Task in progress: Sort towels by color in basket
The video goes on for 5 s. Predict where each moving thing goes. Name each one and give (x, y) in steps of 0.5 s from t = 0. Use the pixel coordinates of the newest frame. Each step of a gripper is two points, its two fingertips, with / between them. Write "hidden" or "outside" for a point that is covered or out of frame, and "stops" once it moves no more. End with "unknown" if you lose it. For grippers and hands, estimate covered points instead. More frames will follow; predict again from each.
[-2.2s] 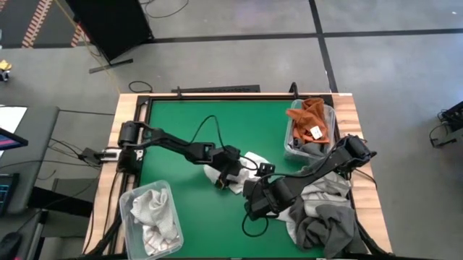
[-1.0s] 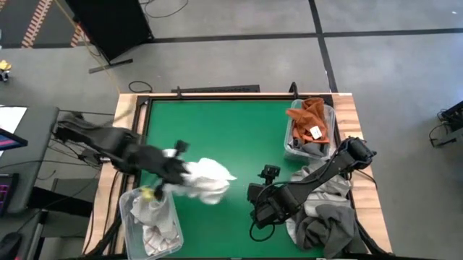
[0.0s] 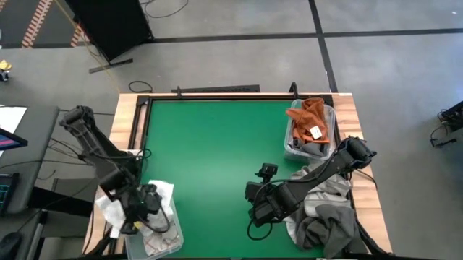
white towel: (136, 204) (151, 210) (153, 215) (155, 218) stops
white towel: (284, 208) (284, 208) (284, 208) (284, 208) (284, 208) (284, 208) (284, 208) (284, 208) (283, 208) (281, 205) (275, 192)
dark gray towel: (326, 228) (326, 228) (326, 228) (326, 228) (326, 228) (326, 228) (326, 228) (326, 228) (325, 228) (321, 225) (308, 213)
clear basket of white towels: (151, 221) (156, 220) (160, 220) stops
robot's left gripper: (151, 220)/(150, 221) (163, 226)/(163, 227) (166, 229)/(163, 234) (161, 225)/(155, 238) (176, 202)/(169, 217) (204, 170)/(200, 185) (233, 169)/(228, 181) (246, 173)/(241, 185) (248, 179)/(243, 190) stops
robot's right gripper: (252, 189)/(256, 173) (249, 191)/(253, 175) (249, 191)/(253, 175) (249, 191)/(253, 175) (256, 190)/(259, 173) (285, 202)/(288, 184) (305, 217)/(310, 200) (325, 229)/(333, 213) (330, 247)/(339, 232) (312, 240)/(321, 227) (306, 222)/(310, 216)

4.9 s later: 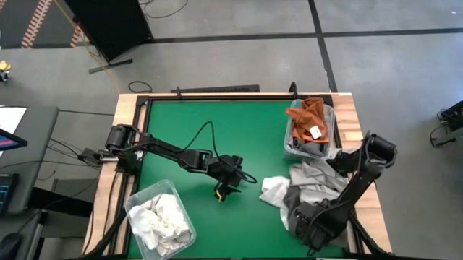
white towel: (278, 195) (263, 181) (255, 164) (255, 164) (256, 165) (256, 165) (257, 168) stops
dark gray towel: (313, 217) (290, 199) (268, 185) (263, 176) (260, 172) (260, 179) (266, 154) (284, 126) (294, 118) (297, 122) (300, 130)
light gray towel: (318, 183) (310, 179) (304, 179) (303, 180) (302, 181) stops
robot's left gripper: (247, 179)/(242, 191) (245, 180)/(240, 191) (243, 183)/(238, 194) (241, 184)/(236, 196) (243, 184)/(239, 196) (242, 199)/(234, 212) (230, 210)/(222, 221) (239, 187)/(236, 199) (260, 149)/(262, 163) (271, 131)/(273, 147) (297, 132)/(297, 148)
robot's right gripper: (307, 224)/(313, 216) (289, 210)/(290, 208) (270, 195)/(270, 194) (262, 169)/(263, 168) (260, 165)/(261, 163) (272, 166)/(273, 164) (269, 138)/(271, 136) (295, 101)/(297, 100) (309, 102)/(310, 100) (309, 103)/(310, 102) (306, 114)/(307, 112)

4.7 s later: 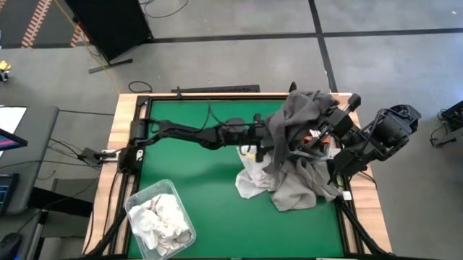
dark gray towel: (298, 124) (301, 134) (295, 142) (296, 144) (296, 144) (295, 144) (293, 145) (291, 146) (289, 149) (291, 149) (294, 147)
clear basket of colored towels: (310, 131) (310, 131) (310, 131) (310, 131) (310, 131) (310, 131) (308, 132) (305, 133) (300, 136) stops
robot's left gripper: (280, 130)/(281, 146) (305, 132)/(305, 148) (308, 129)/(306, 146) (298, 125)/(298, 141) (294, 124)/(294, 139) (287, 123)/(286, 138) (269, 123)/(266, 138) (270, 139)/(267, 152) (277, 146)/(273, 160) (282, 148)/(277, 163) (289, 142)/(285, 158)
robot's right gripper: (309, 106)/(310, 104) (304, 120)/(305, 118) (297, 128)/(299, 126) (301, 136)/(302, 134) (312, 140)/(314, 139) (310, 141)/(312, 140) (307, 143)/(308, 142) (298, 149)/(300, 148) (291, 151)/(293, 149) (292, 149)/(298, 144) (302, 142)/(308, 137)

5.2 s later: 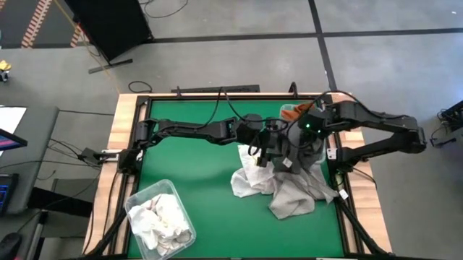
dark gray towel: (296, 146) (296, 144) (294, 143) (294, 143) (295, 140) (297, 136) stops
robot's left gripper: (289, 138)/(286, 155) (289, 130)/(287, 146) (290, 129)/(289, 145) (291, 132)/(289, 147) (287, 129)/(285, 145) (270, 136)/(268, 150) (265, 142)/(262, 156) (272, 134)/(270, 149) (274, 127)/(273, 141) (276, 122)/(277, 133) (274, 122)/(275, 132)
robot's right gripper: (305, 135)/(311, 131) (300, 140)/(305, 135) (286, 150)/(294, 139) (287, 149)/(294, 139) (304, 138)/(304, 138) (310, 134)/(311, 134) (301, 141)/(302, 141) (300, 142)/(301, 142) (296, 144)/(299, 142) (295, 143)/(300, 140) (294, 138)/(299, 135)

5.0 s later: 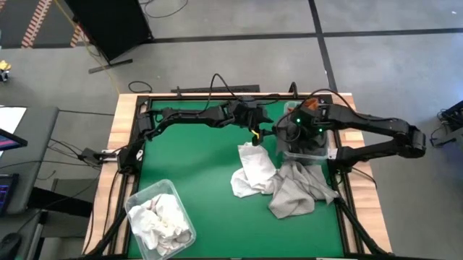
robot's left gripper: (274, 122)/(275, 132) (274, 123)/(275, 132) (280, 129)/(280, 130) (292, 127)/(292, 127) (302, 131)/(302, 131) (300, 130)/(299, 136) (297, 128)/(295, 139) (289, 125)/(286, 137) (263, 122)/(261, 134) (242, 124)/(238, 137) (234, 133)/(230, 146)
robot's right gripper: (294, 138)/(299, 135) (292, 141)/(297, 137) (295, 143)/(299, 139) (297, 137)/(301, 132) (300, 144)/(304, 139) (298, 140)/(303, 134) (296, 130)/(302, 123) (297, 125)/(303, 120) (299, 130)/(305, 126) (297, 139)/(302, 136) (302, 135)/(308, 132)

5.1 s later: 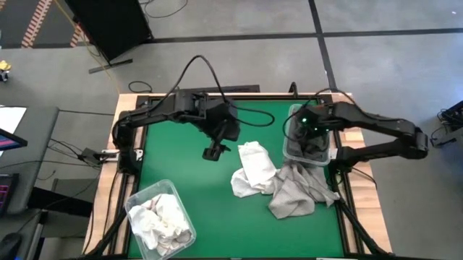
white towel: (254, 170) (254, 170) (254, 170) (254, 170) (254, 170) (254, 170) (256, 170) (260, 169) (258, 168) (232, 171) (188, 183)
robot's left gripper: (235, 136)/(230, 149) (231, 142)/(227, 155) (223, 160)/(218, 170) (222, 184)/(215, 194) (245, 185)/(239, 196) (254, 177)/(249, 188) (259, 173)/(253, 186) (264, 176)/(258, 189) (259, 176)/(258, 176) (237, 171)/(237, 171) (178, 176)/(178, 176)
robot's right gripper: (304, 133)/(310, 129) (297, 130)/(302, 125) (275, 168)/(276, 158) (266, 183)/(268, 169) (269, 194)/(271, 179) (270, 206)/(274, 191) (270, 208)/(274, 194) (269, 210)/(273, 195) (271, 213)/(275, 199) stops

